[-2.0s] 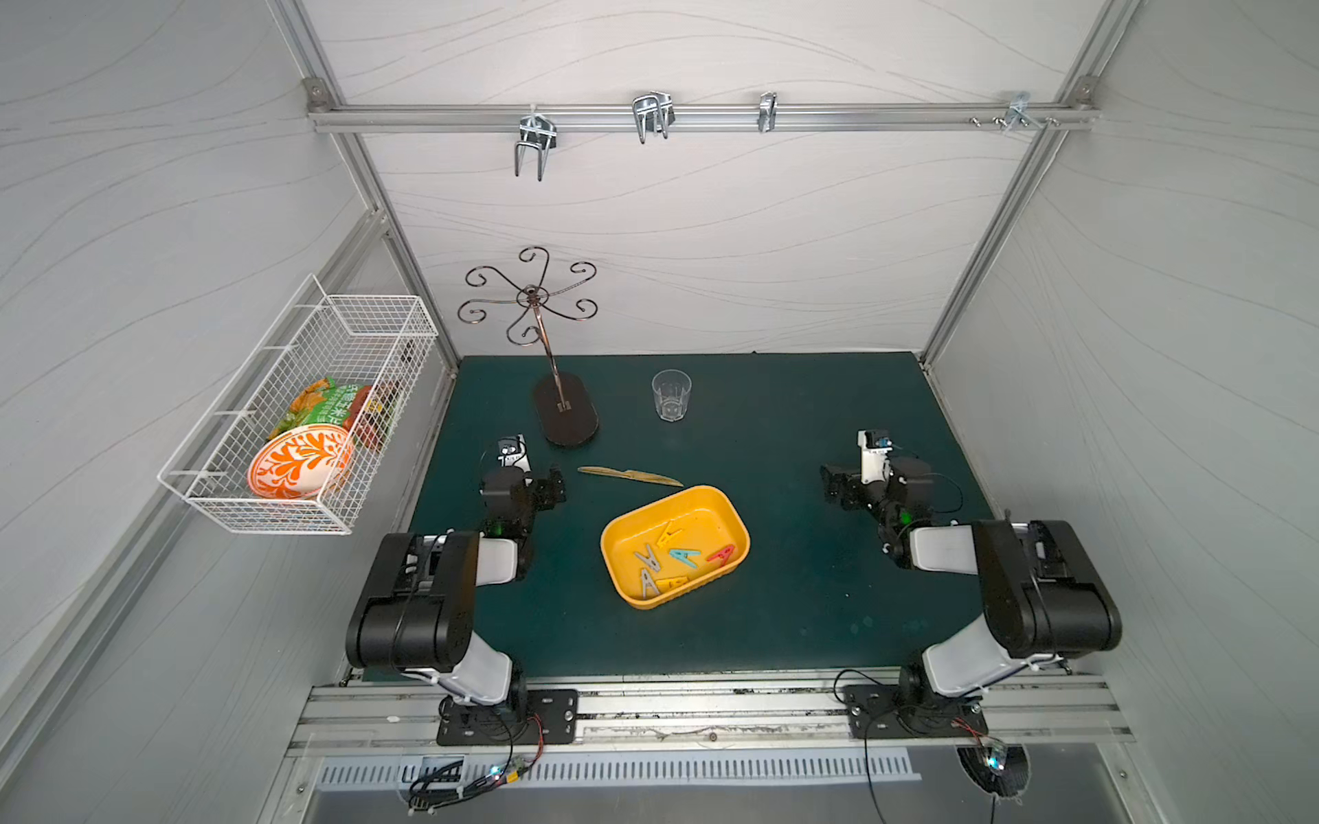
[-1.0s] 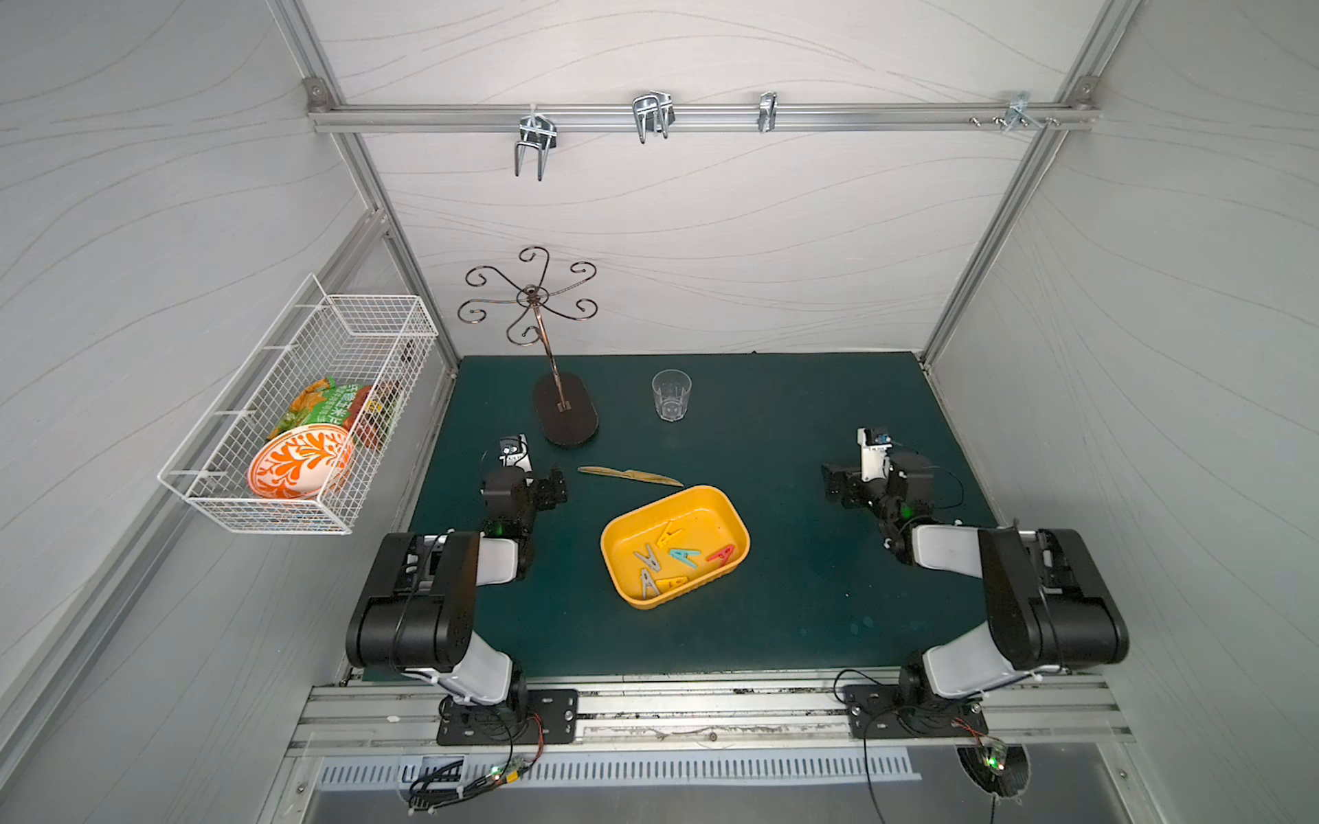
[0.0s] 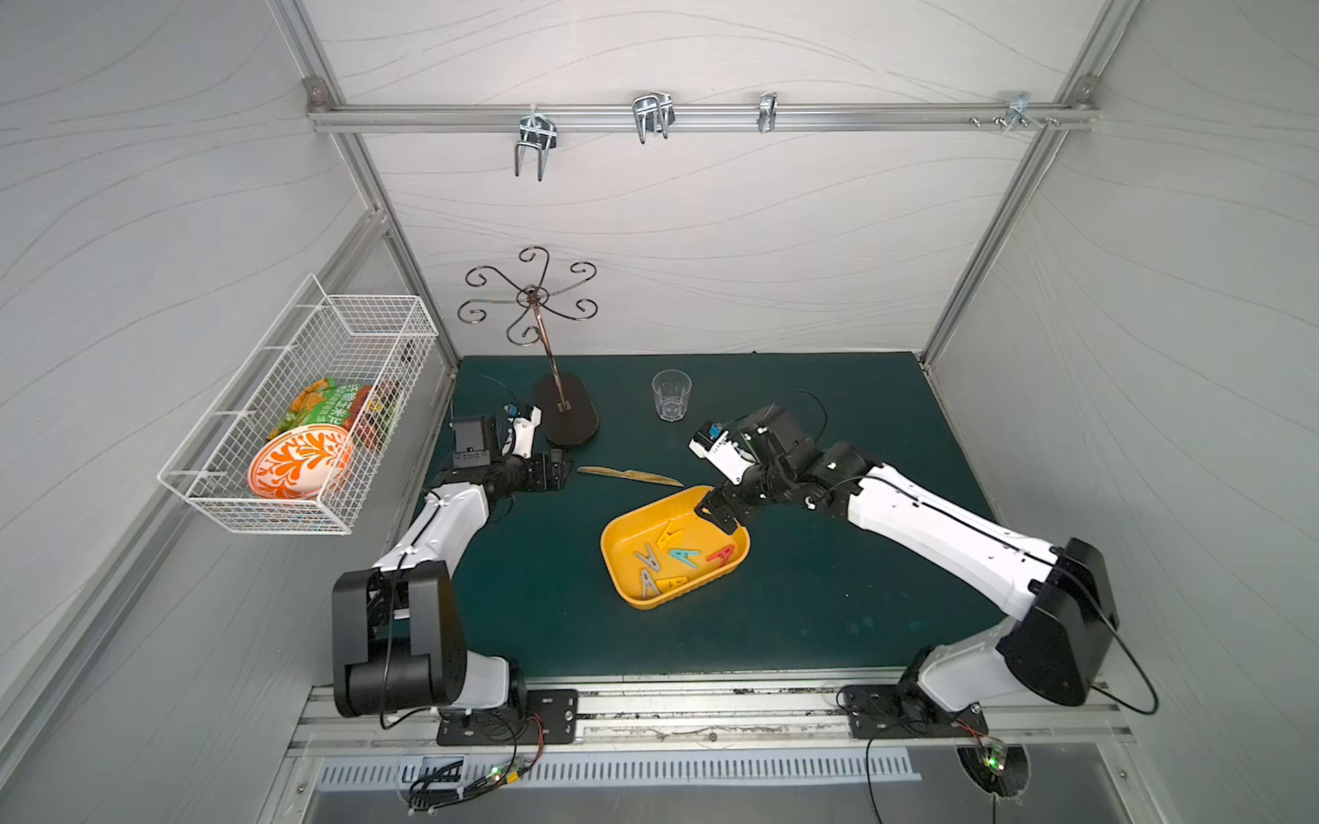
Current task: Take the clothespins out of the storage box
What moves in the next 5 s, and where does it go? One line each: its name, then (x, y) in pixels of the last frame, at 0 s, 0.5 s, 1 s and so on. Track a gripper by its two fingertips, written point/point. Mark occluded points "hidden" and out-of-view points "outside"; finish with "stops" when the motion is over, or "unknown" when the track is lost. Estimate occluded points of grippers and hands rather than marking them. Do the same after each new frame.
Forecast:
yellow clothespin: (666, 536) (666, 536) (666, 536) (666, 536) (669, 534) (690, 509) (775, 466) hidden hidden (787, 505) (787, 505)
left gripper: (573, 480)/(571, 461) (575, 477)/(575, 459) (575, 484)/(575, 466) (575, 486)/(575, 468) (575, 488)/(575, 470) (575, 488)/(575, 470) (577, 490)/(577, 472) (596, 525)/(614, 507) (608, 549)/(629, 530) (620, 559)/(637, 541) (633, 567)/(639, 548)
right gripper: (723, 531)/(699, 511) (704, 535)/(682, 523) (682, 544)/(672, 532) (678, 546)/(672, 534) (678, 540)/(675, 534) (703, 521)/(699, 515) (777, 488)/(773, 482) (783, 517)/(777, 513) (785, 517)/(777, 513) (793, 514)/(784, 499) (802, 515)/(796, 495)

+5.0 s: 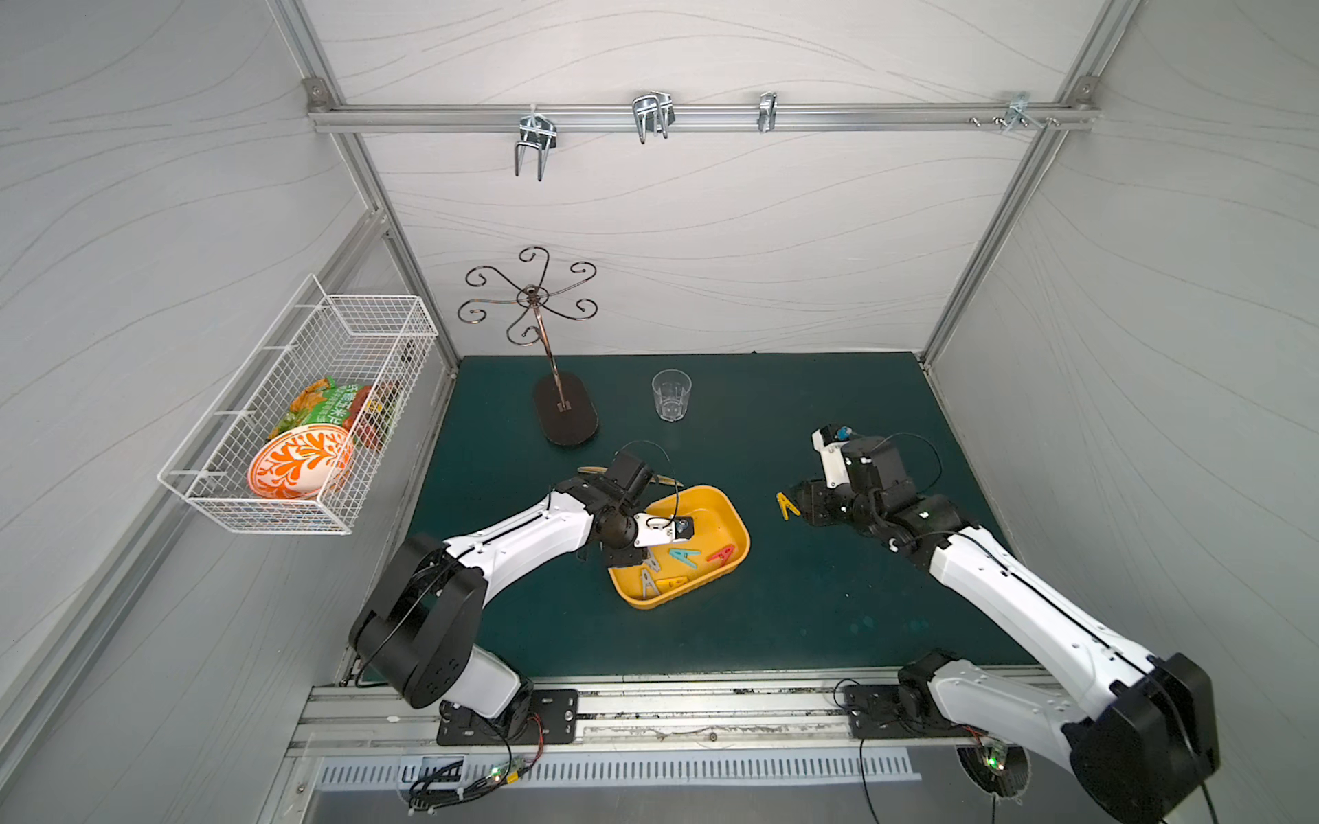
gray clothespin: (647, 556) hidden hidden hidden (752, 496) (779, 510) (773, 519) (773, 519) hidden hidden hidden
left gripper: (633, 566)/(639, 548) (641, 573)/(645, 552) (643, 566)/(645, 558) (666, 530)/(668, 522) (733, 508)/(733, 500) (770, 518)/(770, 510) (769, 531)/(769, 515) (735, 491)/(753, 475) (669, 491)/(693, 473) (625, 488)/(647, 466) (608, 491)/(629, 468)
right gripper: (802, 515)/(795, 494) (808, 521)/(802, 501) (810, 521)/(804, 499) (820, 525)/(810, 499) (847, 537)/(835, 504) (859, 557)/(844, 522) (856, 562)/(841, 527) (820, 569)/(801, 539) (757, 573)/(734, 547) (699, 576)/(677, 550) (674, 568)/(653, 544)

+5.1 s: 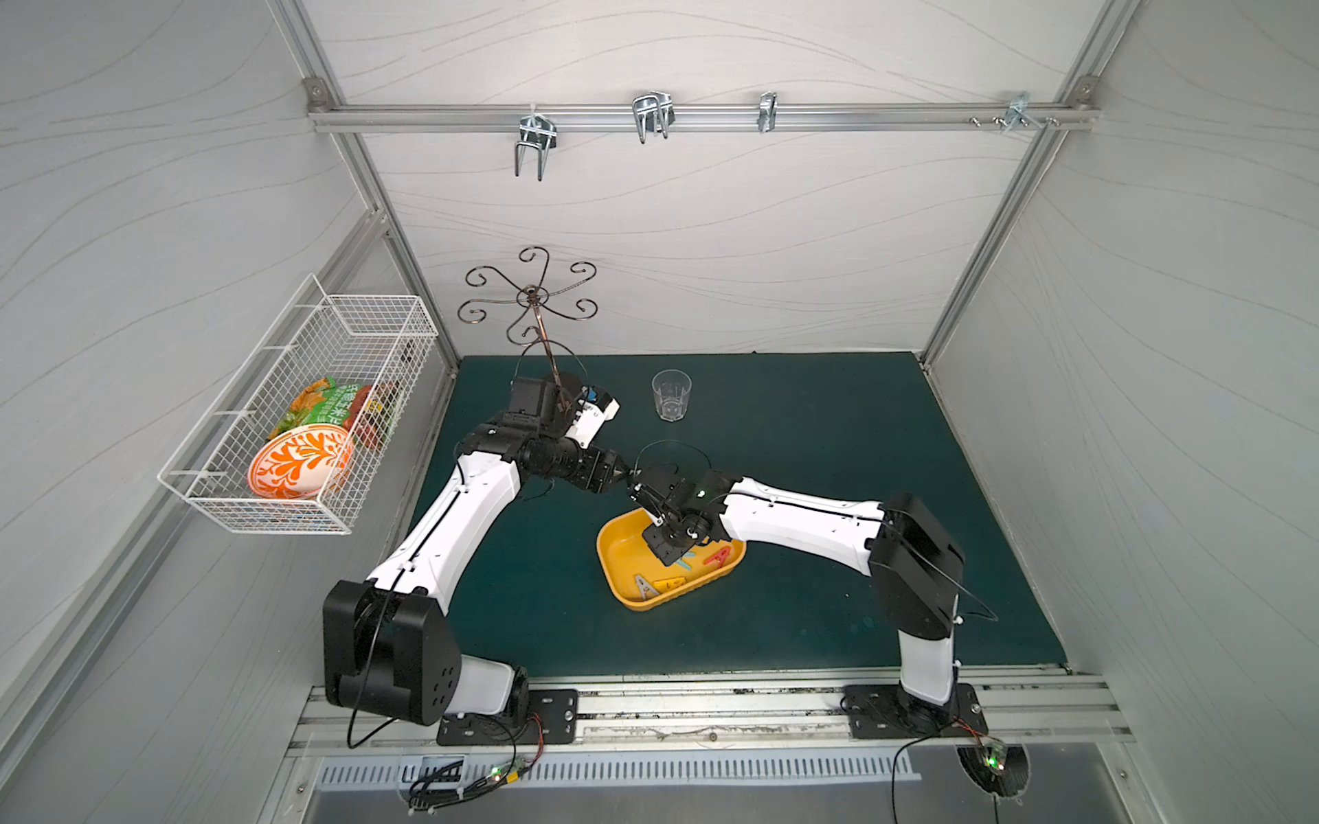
teal clothespin: (678, 558) hidden hidden hidden hidden hidden (783, 538) stops
left gripper: (606, 492)/(627, 470) (600, 488)/(623, 466) (595, 491)/(618, 468) (594, 498)/(618, 476) (594, 507)/(620, 486) (601, 525)/(628, 508) (609, 542)/(635, 529) (614, 553)/(642, 542) (611, 557)/(640, 544) (592, 557)/(619, 536) (584, 563)/(611, 542)
right gripper: (670, 564)/(649, 542) (677, 573)/(659, 554) (678, 572)/(666, 561) (698, 545)/(691, 538) (736, 503)/(730, 496) (758, 517)/(750, 511) (781, 531)/(771, 526) (772, 520)/(752, 516) (706, 543)/(678, 539) (669, 561)/(644, 562) (667, 569)/(642, 575)

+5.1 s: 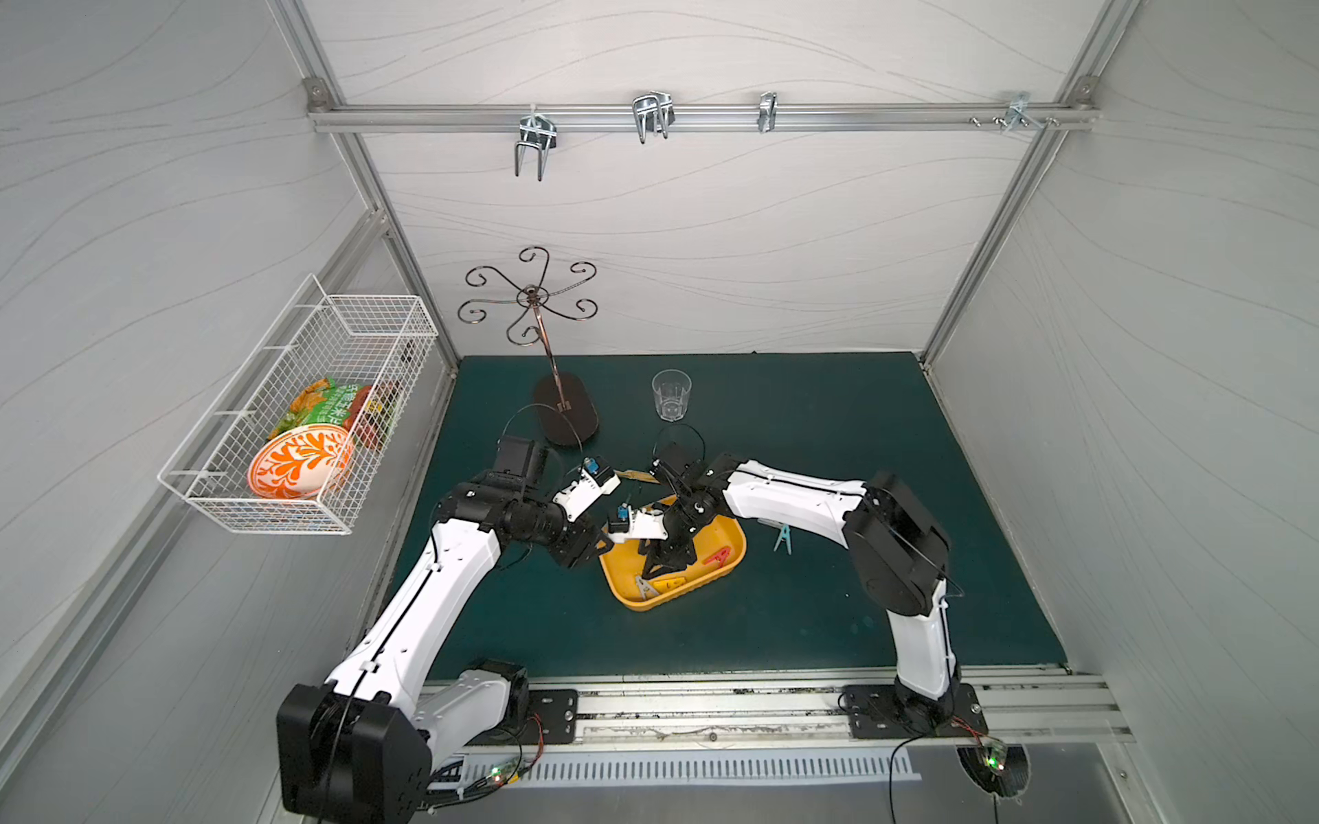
gray clothespin: (643, 587) (643, 587) (643, 587) (643, 587) (643, 587) (643, 587) (643, 586) (662, 562) (694, 522) (733, 507) (767, 510)
left gripper: (583, 564)/(610, 544) (598, 569)/(627, 554) (589, 560)/(616, 571) (596, 542)/(624, 568) (615, 562)/(636, 567) (628, 583)/(642, 572) (633, 583)/(642, 575) (653, 559)/(659, 552) (683, 522)/(689, 514) (722, 505)/(728, 498) (757, 506)/(763, 500)
right gripper: (668, 571)/(643, 577) (695, 546)/(666, 542) (722, 542)/(693, 531) (748, 545)/(719, 525) (766, 550)/(737, 526) (775, 552)/(746, 527) (777, 552)/(748, 527) (779, 551)/(750, 526) (782, 550)/(753, 522) (806, 555)/(776, 522) (838, 565)/(805, 525)

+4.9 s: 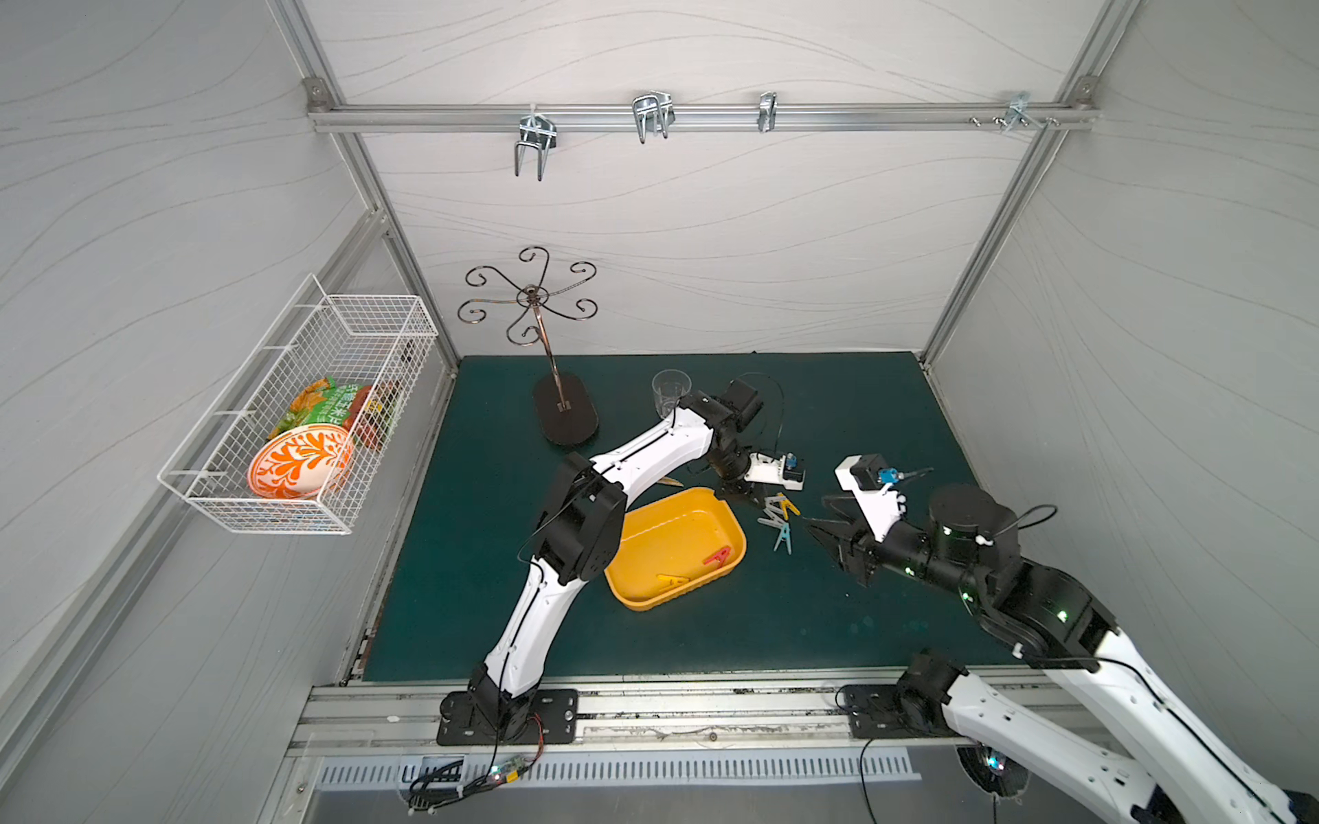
gray clothespin: (769, 507) (758, 525) (761, 534) (761, 534) hidden hidden (761, 534) hidden hidden hidden hidden
left gripper: (758, 503)/(765, 496) (750, 521)/(758, 515) (752, 513)/(767, 501) (702, 477)/(725, 463) (657, 482)/(684, 465) (627, 500)/(653, 480) (604, 508)/(629, 487) (590, 516)/(611, 492) (578, 524)/(595, 498) (565, 532)/(579, 504) (559, 535)/(571, 506)
right gripper: (837, 562)/(804, 523) (845, 575)/(812, 534) (826, 573)/(794, 538) (802, 570)/(774, 543) (778, 564)/(751, 541) (748, 559)/(721, 540) (701, 562)/(676, 542) (678, 571)/(655, 551) (672, 578)/(652, 559) (666, 584)/(648, 567) (665, 585)/(651, 571)

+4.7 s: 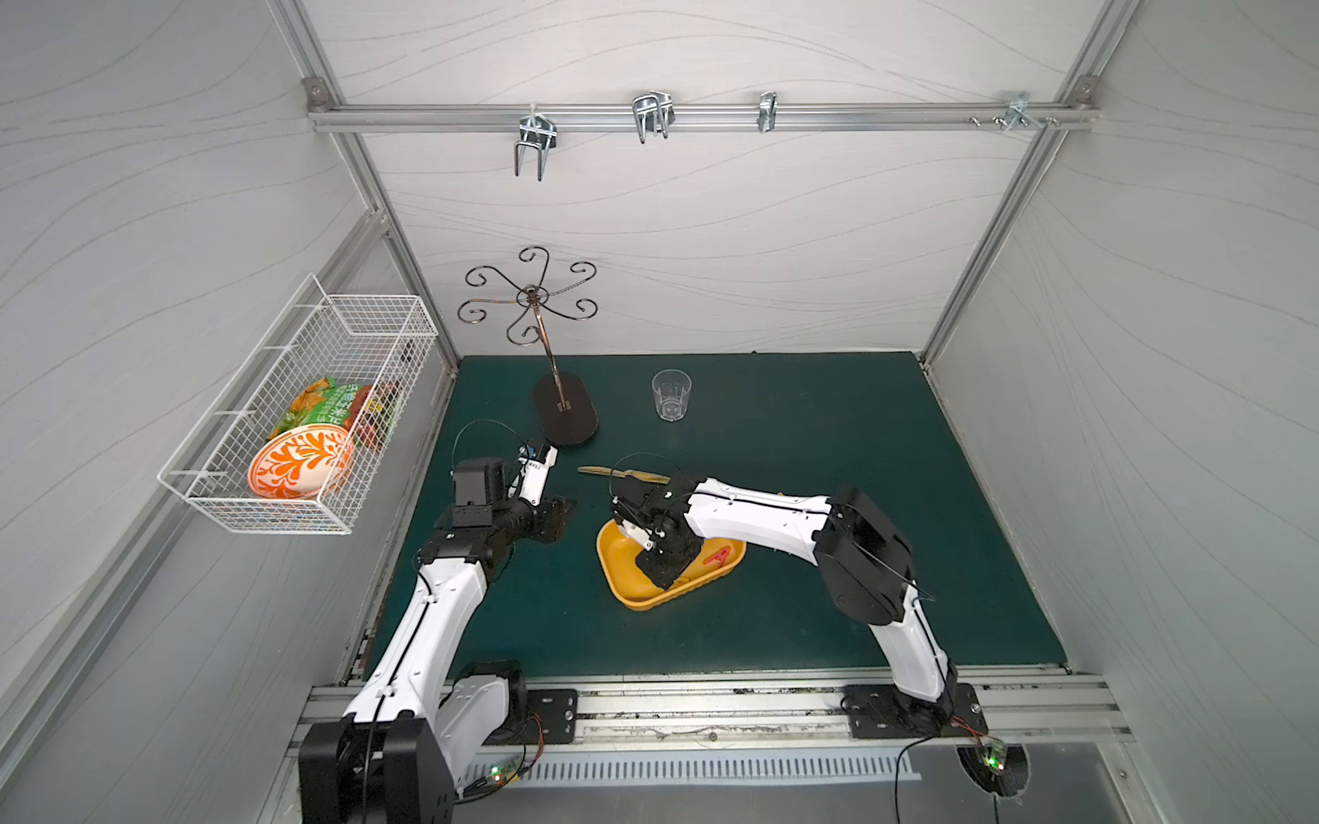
yellow clothespin: (672, 579) (673, 580) (674, 581) (723, 532) (768, 513) (799, 533) stops
right gripper: (664, 587)/(647, 571) (666, 584)/(653, 572) (668, 581)/(659, 573) (718, 528)/(710, 522) (765, 506)/(756, 502) (799, 525)/(789, 522) (808, 522)/(794, 519) (768, 512)/(749, 504) (736, 521)/(717, 516) (725, 542)/(709, 544) (732, 553)/(721, 551)

